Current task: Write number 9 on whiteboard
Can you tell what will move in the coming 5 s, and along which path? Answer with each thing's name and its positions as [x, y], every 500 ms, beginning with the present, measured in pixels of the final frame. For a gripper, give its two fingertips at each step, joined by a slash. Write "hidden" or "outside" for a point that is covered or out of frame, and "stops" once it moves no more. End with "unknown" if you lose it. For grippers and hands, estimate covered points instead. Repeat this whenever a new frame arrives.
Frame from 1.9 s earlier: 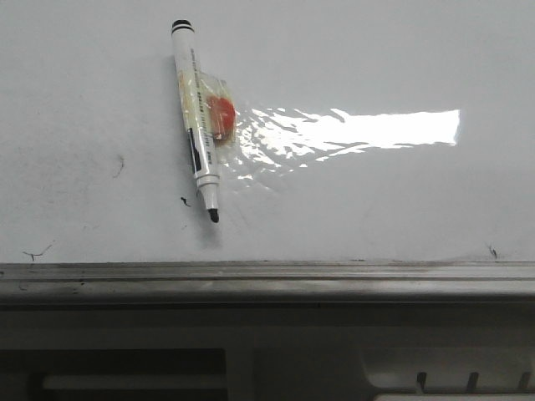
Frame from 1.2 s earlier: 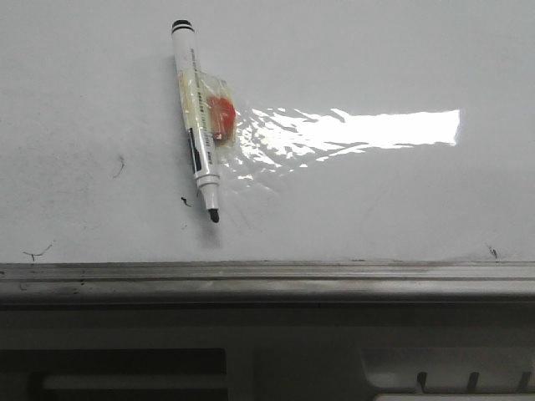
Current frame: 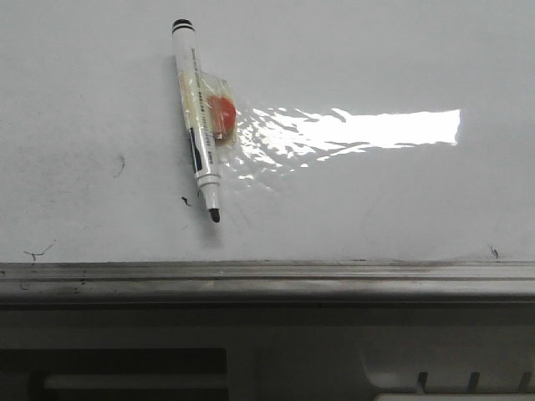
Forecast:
white marker with taped red magnet: [199, 119] [199, 119] [200, 120] [202, 119] [185, 78] [173, 43] [204, 26] [326, 12] [356, 6] [387, 1] [394, 3]
left gripper: outside outside [227, 143]/[174, 174] [228, 168]/[191, 180] [195, 184]/[150, 185] [171, 191]/[119, 184] [177, 171]/[125, 167] outside outside outside outside
right gripper: outside outside outside outside outside [131, 4]/[208, 11] [124, 15]/[174, 18] [280, 0]/[257, 4] outside outside [389, 0]/[405, 0]

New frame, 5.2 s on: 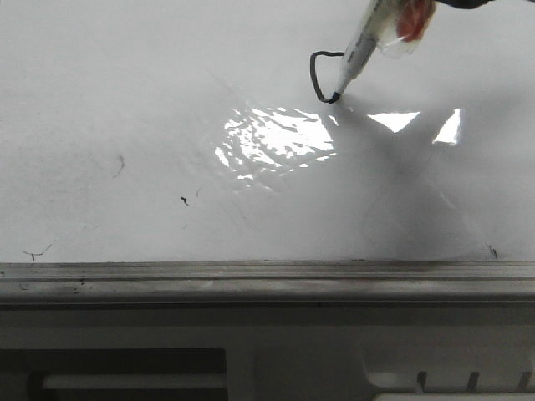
white marker with taped red magnet: [395, 4] [393, 0] [368, 0] [339, 0] [297, 0] [249, 17] [238, 21] [230, 38] [216, 88] [159, 90] [162, 104]
left gripper: outside outside outside outside [207, 13]/[199, 46] [286, 113]/[226, 125] [280, 162]/[212, 165] [274, 201]/[201, 195] [252, 182]/[194, 180] [190, 119]/[151, 129] [197, 116]/[155, 127]

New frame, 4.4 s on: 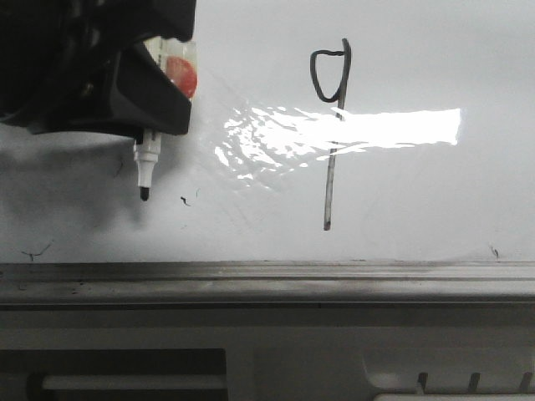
white marker with taped red magnet: [159, 87] [161, 101] [164, 116] [166, 130] stops
left gripper: [188, 119]/[150, 129] [196, 117]/[155, 128] [204, 114]/[159, 126] [211, 111]/[163, 124] outside outside outside outside outside outside outside

